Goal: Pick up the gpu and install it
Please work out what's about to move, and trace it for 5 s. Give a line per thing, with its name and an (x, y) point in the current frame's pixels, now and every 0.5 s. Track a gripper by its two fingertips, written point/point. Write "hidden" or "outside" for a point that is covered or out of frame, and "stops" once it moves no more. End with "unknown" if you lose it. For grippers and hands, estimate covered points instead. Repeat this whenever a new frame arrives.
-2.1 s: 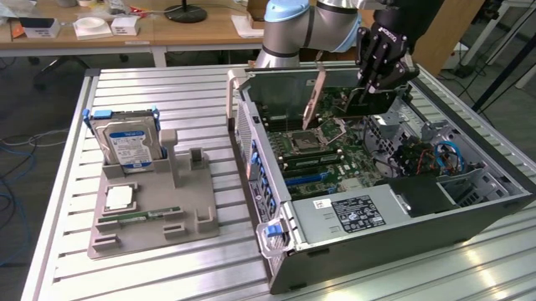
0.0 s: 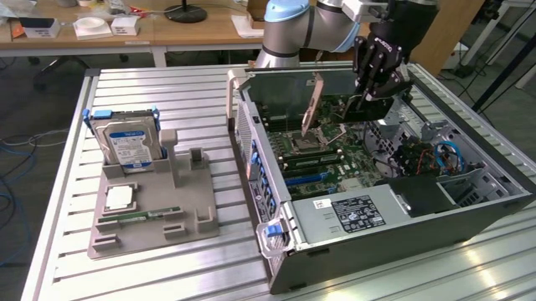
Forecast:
graphics card with metal bracket: (348, 105) (347, 107) (346, 109) (345, 110) (344, 112) (343, 114) (342, 115) (341, 116) (340, 118) stops
gripper: (356, 103)/(360, 109) (355, 104)/(360, 110) (355, 106)/(359, 112) (354, 108)/(358, 114) (353, 110)/(357, 116) (353, 111)/(357, 118) (352, 113)/(356, 119) (350, 115)/(355, 121) (349, 116)/(353, 122) stops

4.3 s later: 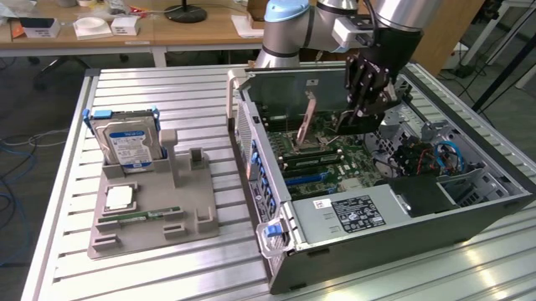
graphics card with metal bracket: (339, 119) (338, 120) (337, 122) (335, 123) (334, 125) (332, 126) (331, 128) (330, 129) (327, 130) (326, 132) (325, 134)
gripper: (349, 117)/(353, 123) (347, 119)/(352, 125) (346, 120)/(350, 126) (345, 122)/(349, 128) (344, 123)/(347, 129) (342, 125)/(346, 131) (340, 126)/(344, 132) (339, 128)/(342, 134) (337, 129)/(340, 136) stops

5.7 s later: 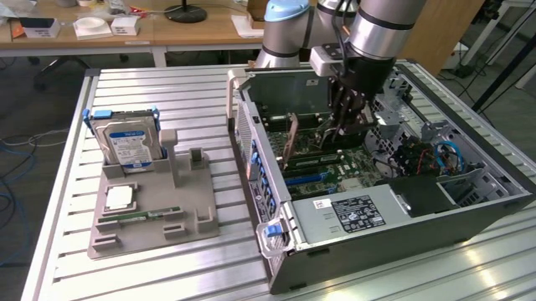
graphics card with metal bracket: (323, 135) (323, 136) (322, 137) (321, 138) (320, 139) (320, 140) (319, 141) (319, 142) (318, 143) (316, 145) (315, 147)
gripper: (332, 134)/(336, 140) (332, 135)/(335, 141) (331, 136)/(335, 142) (329, 137)/(333, 143) (328, 139)/(332, 145) (328, 140)/(331, 146) (328, 140)/(331, 146) (328, 141)/(331, 147) (326, 142)/(329, 149) (322, 145)/(326, 151) (320, 147)/(323, 154)

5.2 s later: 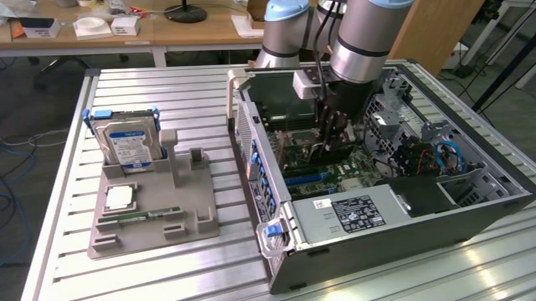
graphics card with metal bracket: (314, 148) (312, 150) (311, 152) (309, 154) (307, 156) stops
gripper: (320, 148)/(323, 155) (319, 151)/(322, 157) (316, 153)/(320, 159) (314, 154)/(317, 161) (312, 156)/(315, 162) (311, 156)/(314, 163) stops

